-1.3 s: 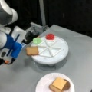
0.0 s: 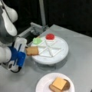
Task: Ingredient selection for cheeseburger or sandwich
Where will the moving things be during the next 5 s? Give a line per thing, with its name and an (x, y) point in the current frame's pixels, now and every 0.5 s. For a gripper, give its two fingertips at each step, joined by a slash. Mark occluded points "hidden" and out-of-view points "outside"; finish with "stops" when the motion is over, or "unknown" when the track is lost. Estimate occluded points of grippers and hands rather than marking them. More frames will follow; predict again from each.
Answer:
brown bread slice: (32, 51) (32, 51) (32, 51) (32, 51) (32, 51) (32, 51) (32, 51) (32, 51) (33, 50) (33, 50) (31, 46)
gripper: (23, 59)/(27, 48) (25, 59)/(28, 48) (24, 58)/(27, 47) (26, 57)/(28, 46) (27, 56)/(30, 46) (28, 56)/(31, 46) (29, 56)/(31, 46) (29, 56)/(31, 46) (30, 53)/(31, 48) (31, 51)/(31, 50) (29, 48)/(29, 46)

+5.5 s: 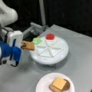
brown bread slice: (28, 46) (29, 51) (38, 60) (43, 67) (47, 73) (51, 76) (54, 78) (56, 81) (58, 82) (59, 83) (61, 84)
gripper: (25, 47)/(26, 46) (26, 52)/(27, 51) (35, 61)/(36, 59) (39, 70)/(39, 68) (44, 75)/(44, 73) (48, 78)/(48, 76) (51, 80)/(52, 79) (53, 83)/(54, 81) (57, 84)/(57, 82) (58, 85)/(58, 83) (57, 86)/(58, 82)

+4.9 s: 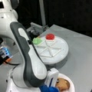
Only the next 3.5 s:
brown bread slice: (61, 84) (60, 85) (58, 86) (55, 85) (52, 84) (49, 84) (48, 84) (48, 84)
yellow cheese slice: (59, 84) (59, 84) (59, 83) (58, 82) (57, 81) (57, 80) (57, 79) (57, 79)
gripper: (57, 85)/(58, 83) (56, 90)/(59, 79) (55, 90)/(59, 78) outside/(59, 85) outside/(63, 88) (50, 87)/(59, 77) (46, 87)/(56, 77) (39, 81)/(50, 71)

